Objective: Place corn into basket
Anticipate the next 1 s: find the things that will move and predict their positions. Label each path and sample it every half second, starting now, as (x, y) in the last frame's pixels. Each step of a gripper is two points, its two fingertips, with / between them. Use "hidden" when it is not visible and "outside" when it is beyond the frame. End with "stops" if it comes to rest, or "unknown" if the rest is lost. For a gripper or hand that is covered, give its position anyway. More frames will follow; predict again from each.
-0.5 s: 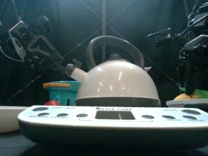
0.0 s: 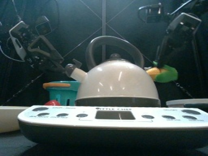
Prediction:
toy corn with green husk: (162, 74) (118, 53) (103, 67)
right gripper: (159, 68)/(155, 66) (120, 48)/(117, 47) (104, 61)/(101, 60)

